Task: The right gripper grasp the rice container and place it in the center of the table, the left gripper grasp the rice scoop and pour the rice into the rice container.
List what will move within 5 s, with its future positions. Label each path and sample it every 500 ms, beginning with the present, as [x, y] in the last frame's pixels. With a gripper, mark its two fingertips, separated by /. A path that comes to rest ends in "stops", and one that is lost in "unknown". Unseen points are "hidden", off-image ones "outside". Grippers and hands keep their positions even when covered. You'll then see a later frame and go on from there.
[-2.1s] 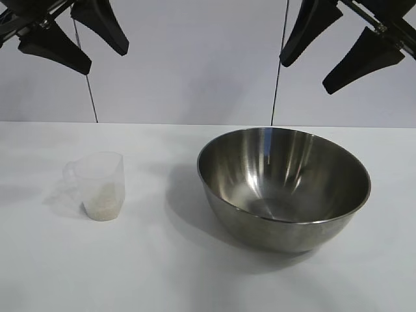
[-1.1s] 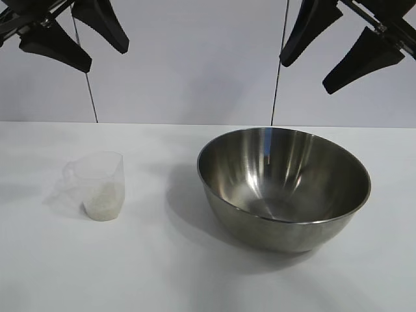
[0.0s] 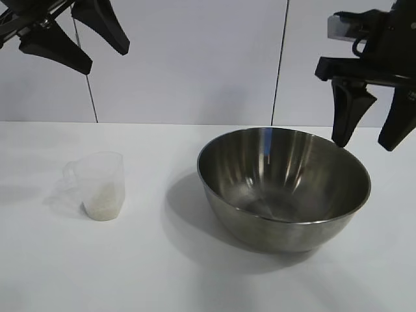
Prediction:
stainless steel bowl: [283, 189] [283, 189] [283, 189] [283, 189] [268, 176] [250, 165] [241, 171] [238, 180] [236, 187] stops
robot's right gripper: [348, 145]/[378, 148] [356, 157]/[384, 161] [331, 180]/[357, 185] [329, 187]/[342, 190] [324, 184]/[325, 184] [313, 170]/[313, 170] [295, 181]/[296, 181] [300, 188]/[300, 188] [291, 185]/[302, 188] [288, 168]/[314, 176] [301, 108]/[328, 114]

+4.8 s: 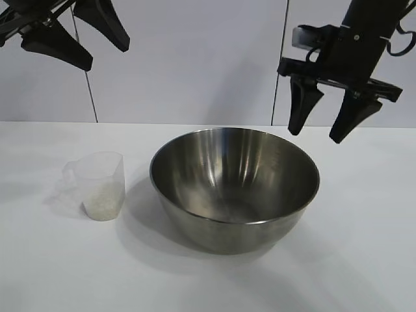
robot's left gripper: [97, 65]/[122, 51] [97, 64]/[122, 51] [97, 64]/[122, 51] [83, 64]/[114, 54] [32, 24]/[68, 16] outside/[35, 82] outside/[25, 123] [49, 169]/[78, 177] [18, 193]/[48, 194] [35, 223]/[63, 227] [46, 189]/[74, 192]
robot's right gripper: [302, 137]/[329, 143] [327, 65]/[355, 75] [349, 45]/[377, 53] stops

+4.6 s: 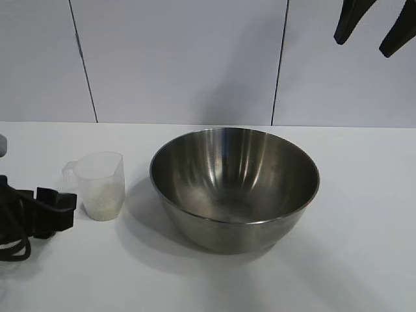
clear plastic rice scoop: [98, 185] [101, 183] [104, 181] [105, 181] [105, 181] [107, 180] [109, 180] [109, 179] [107, 177] [108, 173] [110, 131]
robot's left gripper: [43, 210]/[70, 214] [46, 189]/[74, 191] [44, 178]/[71, 181] [47, 174]/[74, 177] [47, 179]/[74, 182] [58, 193]/[84, 196] [58, 184]/[84, 187] [72, 179]/[87, 180] [82, 180]/[83, 180] [86, 176]/[87, 176] [88, 123]/[89, 124]

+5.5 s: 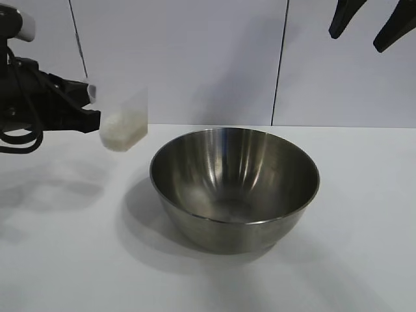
clear plastic rice scoop: [120, 115] [167, 106] [185, 91] [198, 103] [192, 99] [197, 95] [207, 93] [198, 92] [191, 93] [200, 94] [205, 91]
robot's left gripper: [97, 101]/[97, 101] [148, 84]/[148, 84] [168, 68]/[169, 68] [191, 78]/[191, 79] [189, 71]/[189, 71] [202, 63]/[202, 64] [218, 54]/[218, 55] [216, 41]/[216, 42] [207, 49]/[207, 50] [225, 48]/[225, 48] [228, 47]/[228, 48]

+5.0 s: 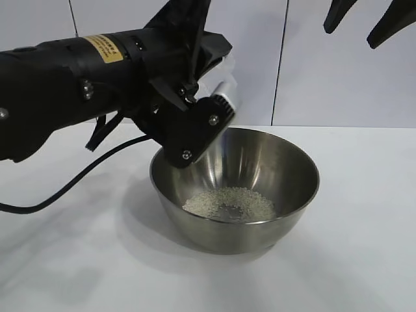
clear plastic rice scoop: [205, 92] [196, 77] [176, 76] [174, 86] [153, 41] [110, 35] [74, 79] [86, 151] [82, 177] [77, 182] [82, 184]
robot's left gripper: [231, 48]/[231, 48] [188, 42]/[188, 43] [151, 36]/[151, 36] [149, 70]/[150, 71] [114, 41]/[115, 41] [89, 30]/[90, 30] [56, 69]/[57, 69] [66, 151]/[67, 151] [57, 165]/[58, 165] [54, 174]/[56, 174] [37, 174]/[55, 181]
robot's right gripper: [337, 34]/[364, 44] [337, 34]/[364, 44] [337, 34]/[364, 44] [336, 34]/[363, 44] [336, 34]/[363, 44] [336, 34]/[363, 44] [331, 31]/[358, 43] [329, 30]/[356, 42] stops

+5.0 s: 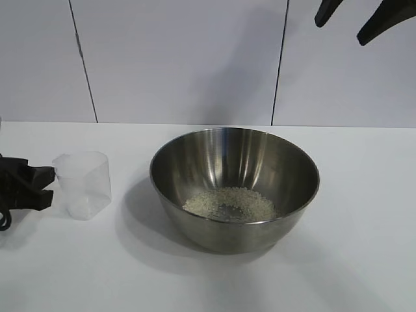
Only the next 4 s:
robot's left gripper: [34, 176]/[52, 183] [3, 162]/[24, 165] [12, 80]/[32, 77] [52, 3]/outside [122, 5]/outside outside [91, 23]/[102, 9] [118, 88]/[131, 69] [117, 106]/[131, 85]
robot's right gripper: [328, 28]/[354, 40] [328, 28]/[354, 40] [328, 28]/[354, 40] [329, 31]/[355, 42] [329, 35]/[356, 47] [321, 30]/[348, 44] [294, 22]/[320, 39] [259, 37]/[287, 49] [266, 40]/[293, 51]

